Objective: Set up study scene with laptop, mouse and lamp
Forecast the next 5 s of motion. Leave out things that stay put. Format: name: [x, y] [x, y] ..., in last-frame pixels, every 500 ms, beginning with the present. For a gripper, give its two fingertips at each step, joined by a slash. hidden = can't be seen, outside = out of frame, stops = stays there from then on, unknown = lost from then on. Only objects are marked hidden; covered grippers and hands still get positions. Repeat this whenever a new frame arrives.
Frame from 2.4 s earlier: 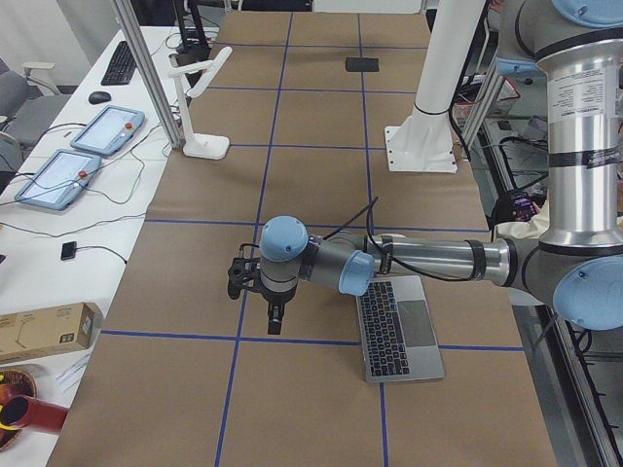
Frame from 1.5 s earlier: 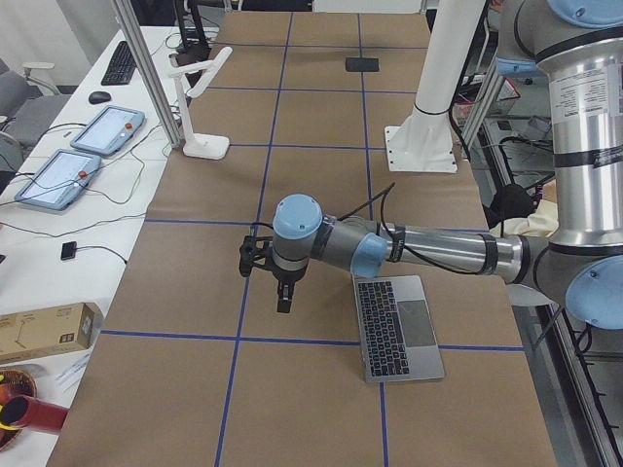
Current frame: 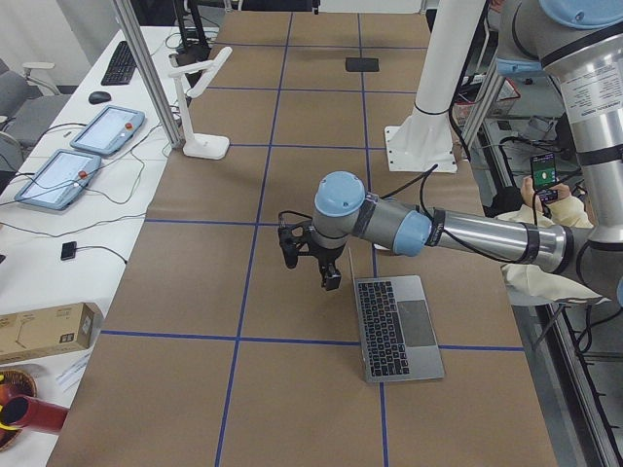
grey laptop: [397, 324] [397, 324] [397, 324] [397, 324] [397, 324] [394, 325] [388, 329] [382, 333] [357, 306] [332, 280] [308, 253]
robot's left gripper: [323, 285]/[315, 253] [341, 288]/[316, 264] [378, 308]/[347, 290] [381, 306]/[347, 294] [371, 313]/[337, 303] [365, 319]/[332, 310] [350, 316]/[341, 314] [345, 307]/[340, 305] [339, 283]/[337, 283] [318, 251]/[317, 251] [284, 212]/[282, 211]
robot's right gripper: [317, 15]/[319, 6] [323, 15]/[325, 7] [325, 14]/[326, 6] [326, 15]/[327, 7] [326, 15]/[327, 6] [326, 14]/[327, 6] [326, 15]/[327, 6] [325, 14]/[326, 6] [326, 13]/[327, 6] [330, 14]/[331, 6] [335, 14]/[337, 7]

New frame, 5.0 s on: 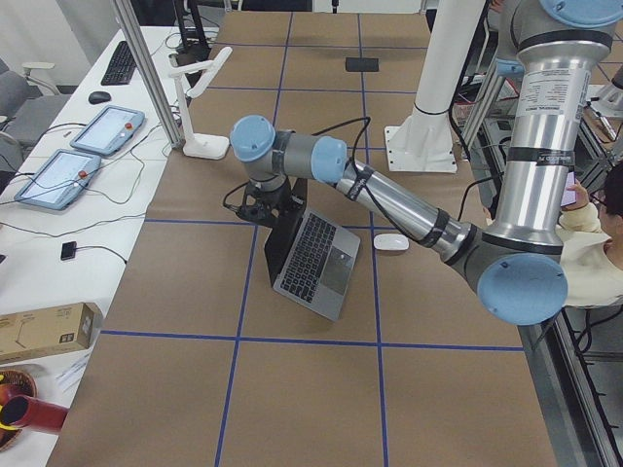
grey laptop: [309, 255] [284, 208] [276, 181] [270, 167] [264, 161] [258, 154] [252, 154] stops
robot's left gripper: [286, 214]/[284, 213] [260, 165]/[258, 165] [257, 136]/[256, 136] [239, 122]/[238, 122] [229, 118]/[228, 118] [233, 118]/[231, 118] [235, 122]/[225, 119] [246, 142]/[223, 131] [240, 161]/[219, 142] [233, 211]/[222, 185] [211, 272]/[214, 242]
robot's right gripper: [335, 14]/[336, 7] [337, 14]/[339, 7] [340, 14]/[342, 8] [341, 15]/[343, 8] [342, 15]/[344, 8] [342, 15]/[344, 9] [342, 15]/[344, 9] [342, 16]/[345, 10] [341, 16]/[344, 10] [338, 17]/[343, 14] [336, 21]/[343, 19]

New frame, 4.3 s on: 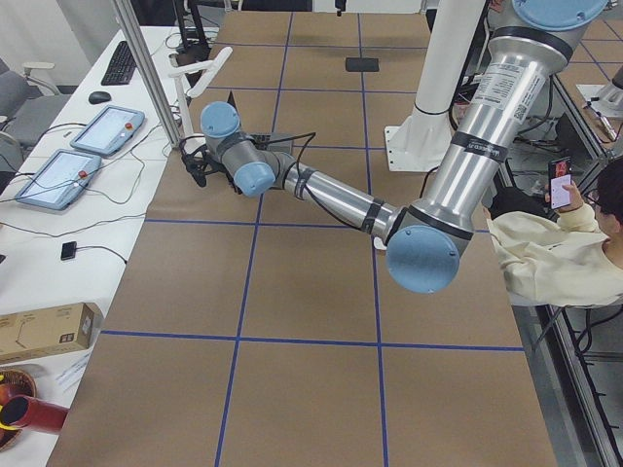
black mouse pad: [362, 64] [362, 64] [362, 64] [362, 64] [362, 64] [362, 65] [361, 66] [354, 67] [333, 68] [312, 70] [298, 75]
robot's left gripper: [237, 191]/[222, 167] [218, 249]/[215, 220] [211, 295]/[221, 265] [220, 309]/[234, 277] [218, 309]/[234, 277] [217, 311]/[233, 278] [217, 311]/[232, 278] [216, 320]/[233, 285] [217, 324]/[235, 290] stops
robot's right gripper: [340, 17]/[344, 12] [336, 18]/[342, 16] [342, 32]/[346, 29] [356, 51]/[357, 46] [364, 62]/[363, 54] [365, 66]/[364, 57] [364, 64]/[364, 62] [361, 62]/[360, 61] [341, 60]/[341, 60] [313, 63]/[313, 63] [302, 67]/[302, 67]

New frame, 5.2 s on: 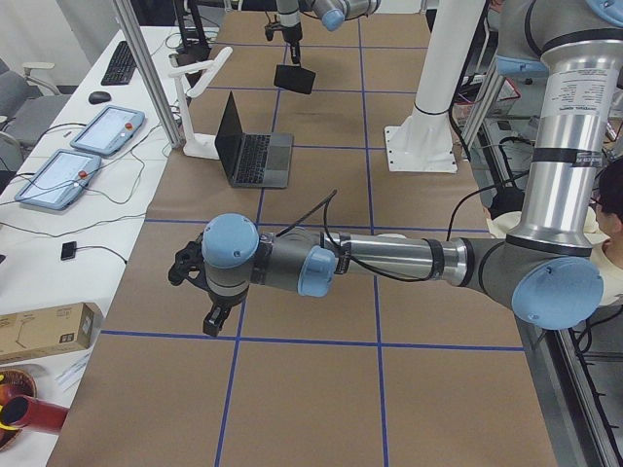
black mouse pad: [294, 79] [290, 93] [287, 108] [284, 118] stops
robot's left gripper: [218, 326]/[237, 292] [217, 327]/[236, 292] [218, 329]/[237, 294] [228, 323]/[240, 286] [270, 288]/[272, 254] [306, 246]/[302, 217] [330, 237]/[326, 212] [357, 239]/[354, 218] [379, 248]/[377, 228] [390, 250]/[389, 231] [393, 253]/[393, 236]
robot's right gripper: [299, 72]/[299, 72] [291, 85]/[291, 84] [288, 88]/[290, 81] [291, 87]/[293, 76] [303, 80]/[303, 68] [314, 63]/[311, 52] [320, 51]/[315, 40] stops

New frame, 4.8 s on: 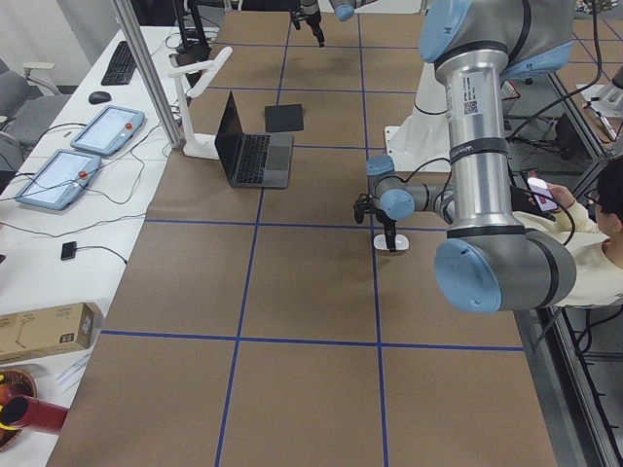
white computer mouse: [391, 242] [391, 246] [388, 229] [365, 194] [339, 156] [318, 129] [304, 115] [294, 109] [290, 111] [288, 114] [286, 118]
robot's left gripper: [392, 252]/[392, 233] [393, 254]/[394, 242] [391, 243]/[392, 230] [365, 195]/[366, 182] [336, 160]/[338, 147] [320, 135]/[321, 123] [304, 122]/[304, 110] [296, 116]/[296, 106] [291, 119]/[291, 105] [295, 120]/[295, 103] [318, 143]/[319, 124]
robot's right gripper: [322, 47]/[316, 36] [322, 47]/[316, 36] [322, 46]/[316, 35] [321, 45]/[315, 34] [320, 46]/[315, 35] [318, 43]/[314, 33] [318, 42]/[313, 32] [317, 41]/[313, 31] [315, 42]/[313, 31] [310, 43]/[309, 32] [308, 41]/[308, 29]

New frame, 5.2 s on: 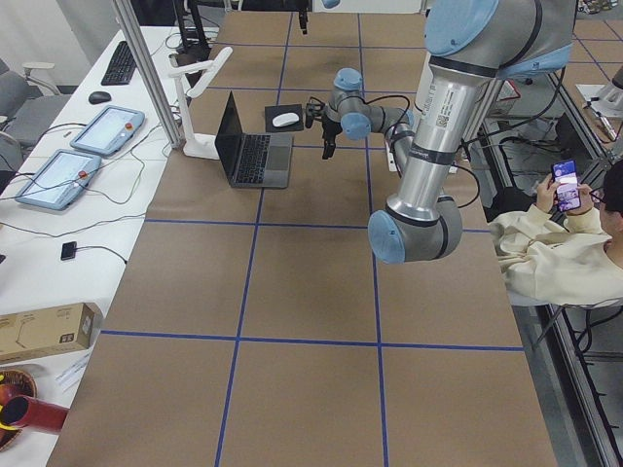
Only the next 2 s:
robot's left gripper: [324, 159]/[324, 140] [305, 207]/[308, 187] [278, 259]/[285, 235] [261, 326]/[273, 295] [264, 372]/[278, 336]
robot's right gripper: [306, 35]/[306, 23] [305, 20]/[306, 10] [310, 13]/[309, 3] [314, 11]/[312, 2] [314, 10]/[312, 1]

